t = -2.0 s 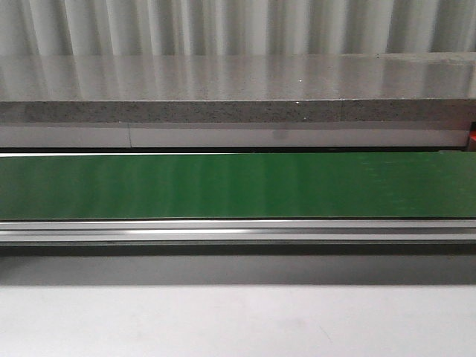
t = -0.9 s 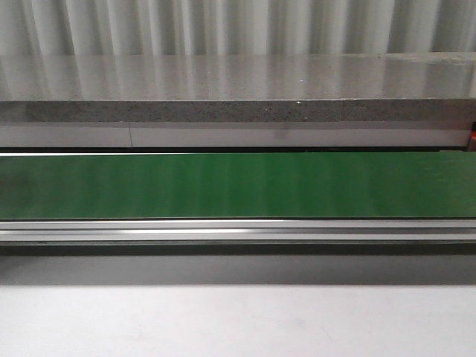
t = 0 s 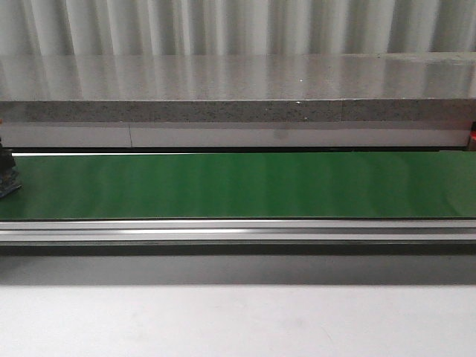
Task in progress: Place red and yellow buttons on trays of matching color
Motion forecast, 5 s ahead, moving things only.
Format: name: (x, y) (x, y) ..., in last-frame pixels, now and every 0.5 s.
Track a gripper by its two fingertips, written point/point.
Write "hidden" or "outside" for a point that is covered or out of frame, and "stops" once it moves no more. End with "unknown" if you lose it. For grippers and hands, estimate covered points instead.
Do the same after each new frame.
red mushroom push button: (0, 161) (20, 158) (50, 157) (78, 157) (108, 156) (139, 156) (172, 156) (203, 155) (234, 155) (264, 155) (294, 155)
yellow mushroom push button: hidden hidden hidden hidden hidden hidden hidden hidden (0, 155) (11, 152) (32, 149)

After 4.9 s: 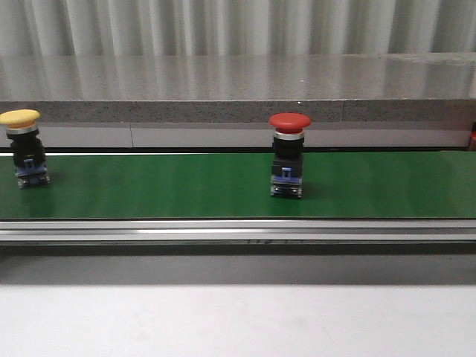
red mushroom push button: (288, 155) (318, 155) (350, 155) (381, 155) (412, 155) (439, 153) (443, 151) hidden hidden hidden hidden
yellow mushroom push button: (27, 149) (52, 148) (81, 148) (110, 148) (137, 147) (166, 147) (192, 147) (220, 146) (249, 146) (278, 146) (305, 146)
robot's right gripper: outside outside outside outside (441, 61)/outside (425, 122)/outside (436, 137)/(471, 144) outside outside outside outside

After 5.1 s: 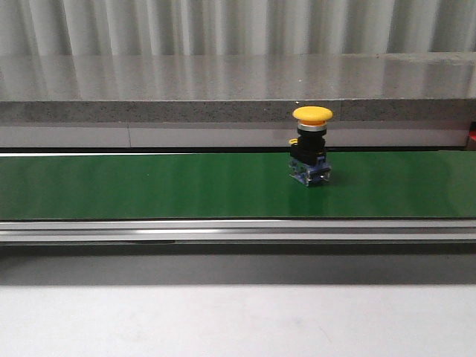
yellow mushroom push button: (310, 146) (339, 145) (370, 145) (400, 145) (427, 145) hidden hidden hidden hidden hidden hidden
robot's right gripper: outside outside outside (416, 71)/(470, 74) (415, 146)/(450, 142) (454, 122)/outside outside outside outside outside outside

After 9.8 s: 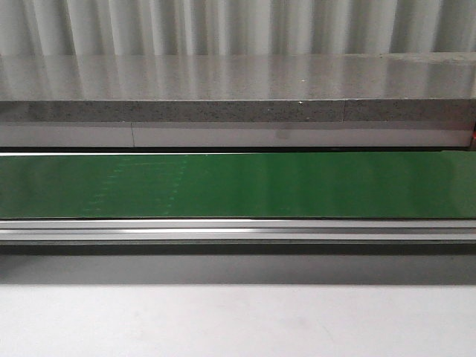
yellow mushroom push button: hidden hidden hidden hidden hidden (4, 159) (23, 156) (51, 155) (81, 155) (110, 154) (133, 154)

